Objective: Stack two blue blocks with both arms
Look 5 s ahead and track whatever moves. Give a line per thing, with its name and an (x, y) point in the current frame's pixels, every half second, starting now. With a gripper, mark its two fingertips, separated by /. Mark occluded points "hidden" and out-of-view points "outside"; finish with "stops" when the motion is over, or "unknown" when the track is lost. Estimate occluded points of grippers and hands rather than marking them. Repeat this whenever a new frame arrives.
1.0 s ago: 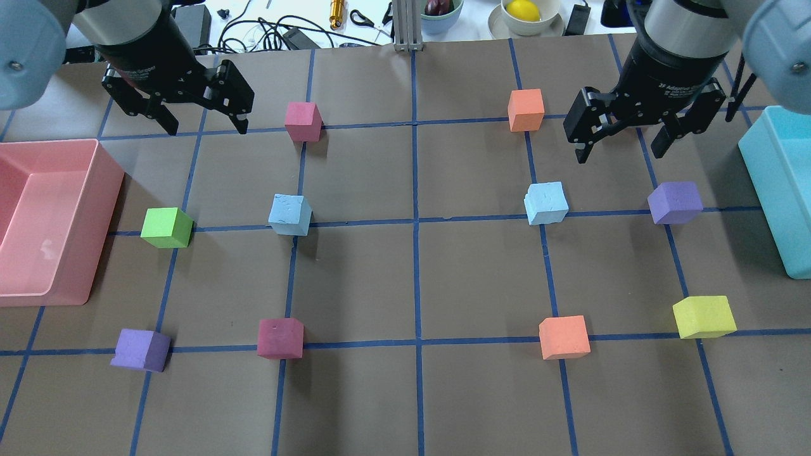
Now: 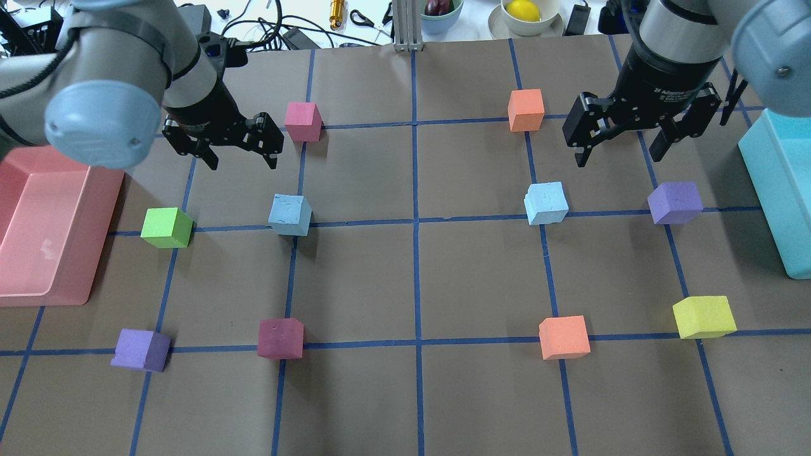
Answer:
light blue block: (290, 215) (290, 215) (290, 215) (290, 215) (290, 215) (290, 215) (290, 215) (289, 209) (287, 201) (283, 185) (284, 172)
light blue block: (546, 203) (546, 203) (546, 203) (546, 203) (547, 202) (543, 194) (529, 171) (489, 170) (438, 178) (412, 184) (412, 185)
robot's left gripper: (219, 166)/(273, 165) (251, 188)/(299, 187) (264, 197)/(309, 196) (268, 199)/(312, 199) (269, 208)/(312, 208) (271, 213)/(313, 213) (271, 214)/(314, 214) (275, 215)/(312, 215) (278, 206)/(304, 207) (271, 182)/(297, 182) (273, 169)/(298, 169)
robot's right gripper: (581, 162)/(650, 157) (559, 168)/(617, 164) (539, 173)/(587, 168) (531, 194)/(575, 189) (529, 204)/(572, 199) (535, 193)/(560, 191) (499, 160)/(526, 158) (433, 156)/(458, 156) (406, 176)/(430, 177) (404, 183)/(428, 183) (397, 178)/(440, 179)

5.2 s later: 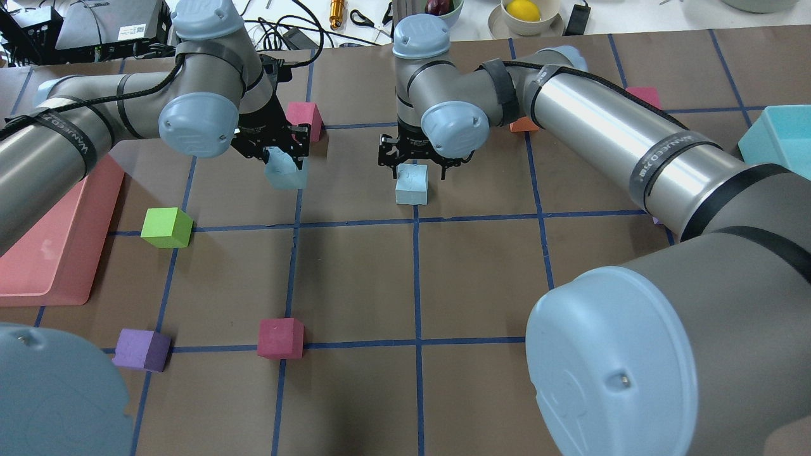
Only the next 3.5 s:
light blue block: (285, 168) (309, 153) (378, 156) (405, 167) (412, 171) stops
robot's left gripper: (276, 166)/(300, 164) (304, 152)/(329, 148) (368, 156)/(394, 152) (394, 167)/(419, 164) (398, 174)/(424, 171) (363, 149)/(410, 144) (279, 120)/(332, 115) (215, 115)/(279, 112)
robot's right gripper: (405, 169)/(449, 170) (475, 123)/(527, 126) (549, 132)/(610, 133) (571, 152)/(638, 154) (577, 156)/(647, 159) stops

